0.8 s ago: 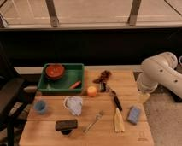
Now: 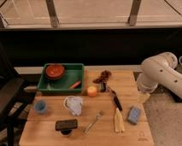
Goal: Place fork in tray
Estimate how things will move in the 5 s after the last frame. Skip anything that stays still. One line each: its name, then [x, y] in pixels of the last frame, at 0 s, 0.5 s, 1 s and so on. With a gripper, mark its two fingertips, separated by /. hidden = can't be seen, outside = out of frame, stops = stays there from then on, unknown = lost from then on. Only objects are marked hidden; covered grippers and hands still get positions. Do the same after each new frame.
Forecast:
metal fork: [94, 122] [94, 122] [94, 122] [94, 122] [94, 122] [94, 122] [94, 122] [95, 123] [97, 125] [101, 115] [105, 98]
robot's right gripper: [139, 104]/[135, 87] [139, 104]/[135, 87] [139, 104]/[135, 87] [132, 103]/[126, 87] [111, 109]/[102, 94] [105, 120]/[95, 106] [106, 123]/[95, 111] [103, 119]/[99, 114] [101, 117]/[101, 116] [106, 108]/[105, 107] [108, 89]/[107, 88]

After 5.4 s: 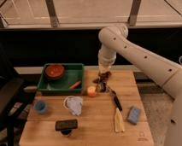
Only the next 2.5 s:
metal fork: [99, 83] [81, 73] [72, 70] [70, 72] [70, 74] [71, 76]
robot's right gripper: [101, 74]/[100, 73] [84, 65]/[83, 64] [73, 62]/[73, 61] [73, 67]/[72, 64] [73, 75]/[70, 62] [72, 78]/[68, 62]

